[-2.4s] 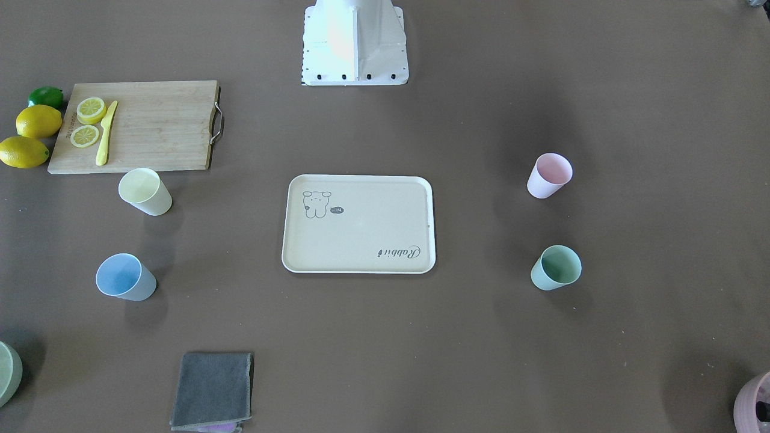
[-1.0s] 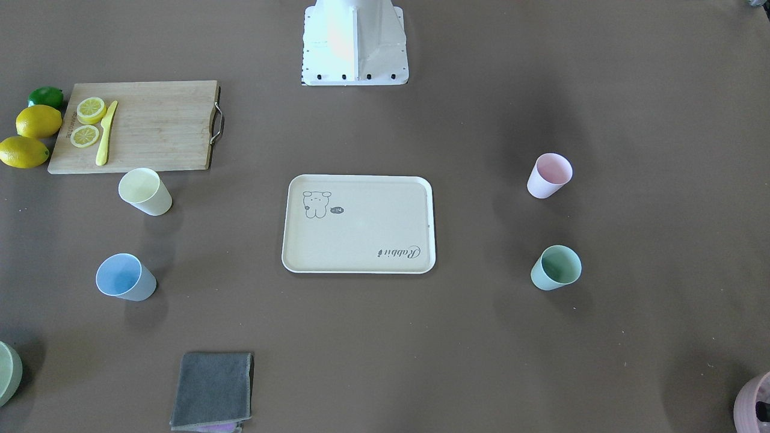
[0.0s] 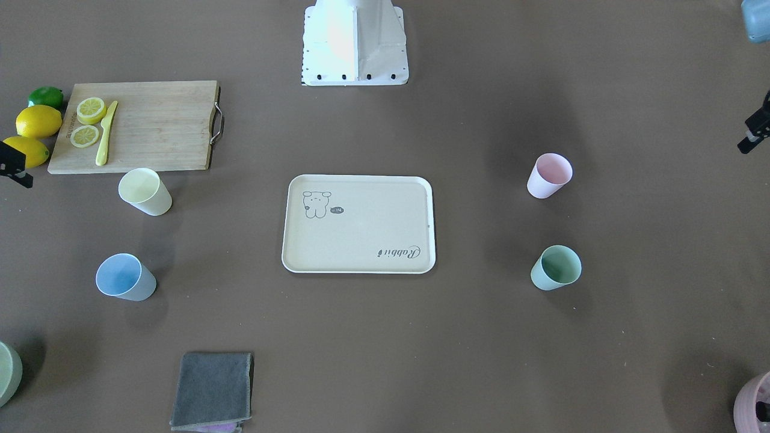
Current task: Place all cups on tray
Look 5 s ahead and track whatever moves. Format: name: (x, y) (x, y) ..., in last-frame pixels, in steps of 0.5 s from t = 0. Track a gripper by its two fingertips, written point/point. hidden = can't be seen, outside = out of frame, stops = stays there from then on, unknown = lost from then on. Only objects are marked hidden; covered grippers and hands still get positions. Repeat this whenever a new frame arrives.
cream cup: (146, 191) (146, 191) (146, 191) (158, 190) (222, 184) (285, 178) (310, 179) stops
pink cup: (549, 176) (549, 176) (549, 176) (548, 175) (545, 174) (541, 173) (506, 176) (450, 188) (420, 190) (410, 191) (410, 191)
robot's left gripper: outside/(740, 152) (706, 166)/(665, 161) (656, 172)/(615, 167) (632, 173)/(592, 169) (595, 171)/(560, 168) (568, 171)/(552, 170) (529, 171)/(528, 171) (466, 183)/(465, 183) (430, 185)/(429, 185) (424, 185)/(411, 185) (439, 182)/(399, 184)
robot's right gripper: (29, 184)/outside (108, 173)/(59, 184) (138, 179)/(104, 187) (136, 190)/(125, 193) (197, 181)/(196, 181) (276, 177)/(275, 177) (295, 178)/(293, 178) (277, 196)/(250, 200) (186, 232)/(138, 241) (134, 259)/(84, 270) (121, 271)/(73, 280)

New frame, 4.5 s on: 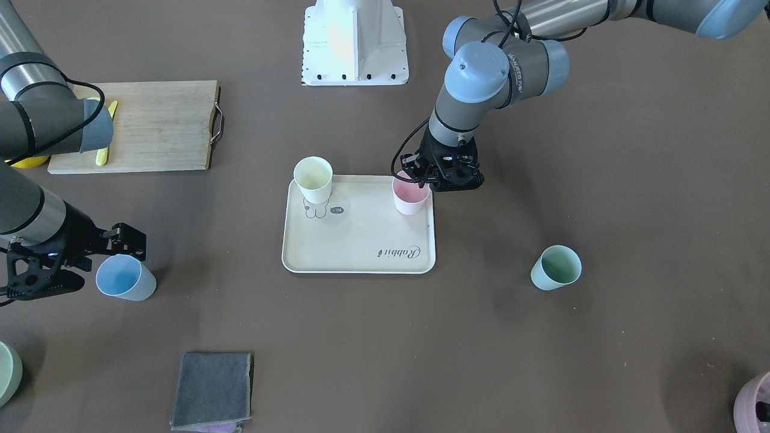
blue cup: (125, 277) (128, 276) (152, 268) (247, 243) (298, 225) (310, 220) (318, 218) stops
green cup: (556, 267) (556, 267) (556, 267) (556, 267) (556, 267) (553, 272) (521, 269) (464, 257) (445, 250) (425, 242) (410, 237)
robot's left gripper: (424, 185)/(412, 185) (438, 182)/(399, 184) (510, 210)/(466, 209) (600, 241)/(553, 237) (601, 263)/(557, 260) (582, 279)/(566, 278) (545, 277)/(543, 277) (453, 252)/(451, 252) (429, 239)/(411, 241) (509, 239)/(462, 239) (665, 241)/(612, 233)
robot's right gripper: (136, 258)/(86, 269) (121, 270)/(73, 279) (135, 272)/(130, 273) (227, 246)/(226, 246) (288, 225)/(286, 225) (300, 219)/(298, 219) (295, 214)/(264, 217) (259, 209)/(211, 215) (236, 211)/(188, 216) (191, 210)/(140, 216) (96, 220)/(40, 230)

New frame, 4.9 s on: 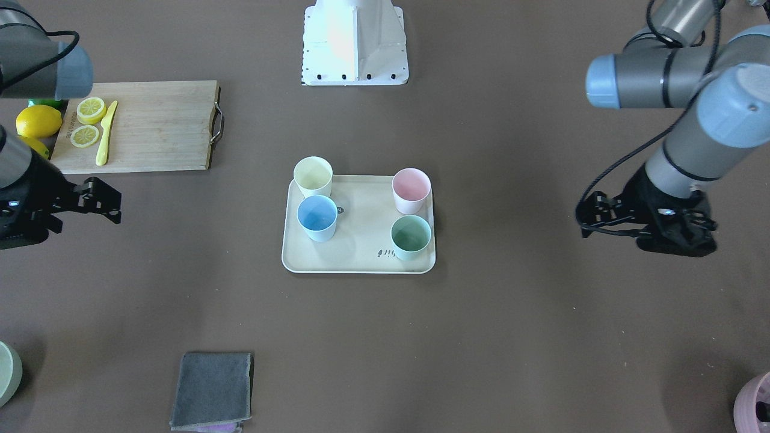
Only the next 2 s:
robot's left gripper: (628, 241)/(576, 235) outside/(736, 218) outside outside outside
robot's right gripper: (121, 218)/(67, 227) (12, 215)/outside outside outside outside

